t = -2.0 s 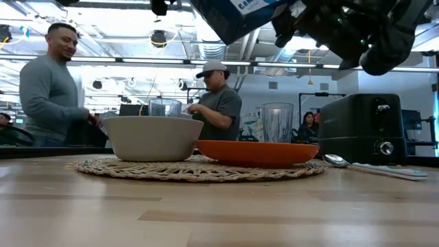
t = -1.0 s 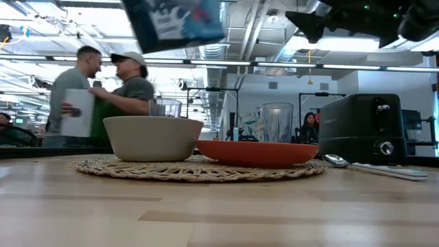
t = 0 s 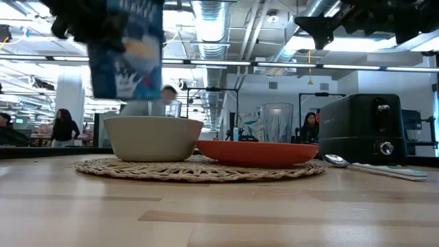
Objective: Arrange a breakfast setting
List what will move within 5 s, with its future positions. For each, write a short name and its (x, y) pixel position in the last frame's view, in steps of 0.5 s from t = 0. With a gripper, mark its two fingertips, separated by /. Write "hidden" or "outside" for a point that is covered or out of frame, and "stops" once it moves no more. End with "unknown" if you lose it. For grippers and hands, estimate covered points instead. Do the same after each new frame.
blue cereal box: (128, 41) (106, 77) (99, 92) (101, 95) (101, 95) (102, 95) stops
robot's left gripper: (113, 48)/(124, 49) (93, 85)/(106, 87) (84, 103)/(99, 105) (84, 103)/(107, 105) (71, 107)/(93, 108) (58, 104)/(79, 100) (66, 93)/(77, 73) (139, 39)/(135, 7) (196, 41)/(193, 22) (193, 52)/(185, 29) (192, 53)/(185, 31)
robot's right gripper: outside/(295, 21) outside/(298, 13) outside/(300, 7) outside/(295, 13) outside/(287, 19) outside/(288, 21) outside/(288, 27) (299, 26)/(295, 41) (320, 65)/(333, 68) (334, 94)/(348, 94) (331, 104)/(345, 103)

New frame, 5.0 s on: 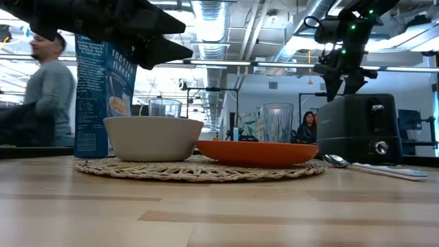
bagel half: hidden hidden hidden hidden hidden (335, 90) (316, 67) (292, 64) (276, 81) (267, 103) (258, 123)
robot's right gripper: (331, 104)/(345, 103) (335, 99)/(349, 98) (334, 106)/(343, 105) (335, 104)/(339, 104) (334, 97)/(337, 97) (333, 77)/(336, 76) (317, 53)/(319, 54) (292, 42)/(293, 44) (278, 71)/(279, 74) (269, 92)/(270, 95) (257, 126)/(258, 129)

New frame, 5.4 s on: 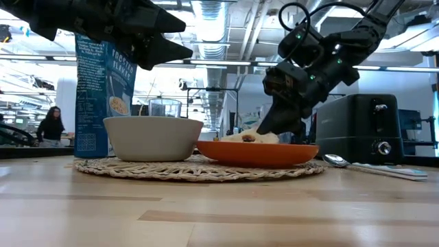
robot's left gripper: (192, 53)/(186, 30) (192, 53)/(185, 30) (192, 53)/(184, 27) (196, 41)/(189, 8) (192, 29)/outside (220, 26)/outside (258, 30)/outside (257, 18)/outside (256, 22)/outside stops
robot's right gripper: (258, 131)/(259, 135) (261, 120)/(264, 131) (291, 71)/(286, 87) (291, 59)/(284, 77) (328, 5)/(311, 36) outside outside outside outside outside outside

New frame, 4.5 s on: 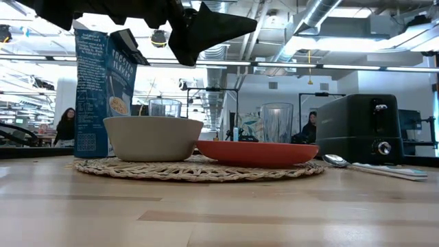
red apple: hidden hidden hidden (325, 38) (258, 68) (236, 106) (233, 136) (228, 137) (225, 137) (220, 139) (217, 140)
orange plate: (257, 153) (257, 153) (257, 153) (257, 153) (257, 153) (261, 153) (266, 153) stops
robot's left gripper: (256, 23)/outside (256, 23)/outside (254, 22)/outside (209, 22)/outside (151, 22)/outside (144, 43)/outside (143, 43)/outside (145, 45)/(119, 2) stops
robot's right gripper: outside outside outside (317, 50)/(313, 61) (258, 70)/(260, 74) (239, 117)/(243, 118) (242, 142)/(244, 141) (235, 142)/(238, 140) (226, 142)/(230, 140) stops

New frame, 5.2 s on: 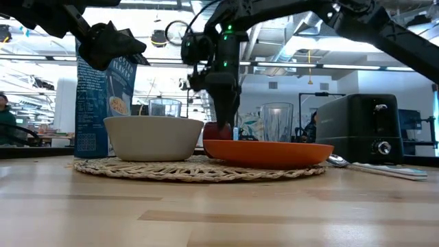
robot's left gripper: (144, 48)/(119, 6) (146, 49)/(125, 10) (146, 50)/(127, 12) (166, 63)/(160, 36) (165, 52)/(162, 39) (139, 60)/(139, 59) (119, 55)/(119, 55) (111, 50)/(111, 50) (113, 55)/(113, 55) stops
robot's right gripper: (225, 127)/(230, 128) (232, 83)/(236, 90) (245, 60)/(246, 70) (279, 53)/(279, 69) (308, 46)/(304, 61) (334, 50)/(334, 50) (351, 46)/(350, 48) (340, 69)/(340, 70) (339, 74)/(338, 76) stops

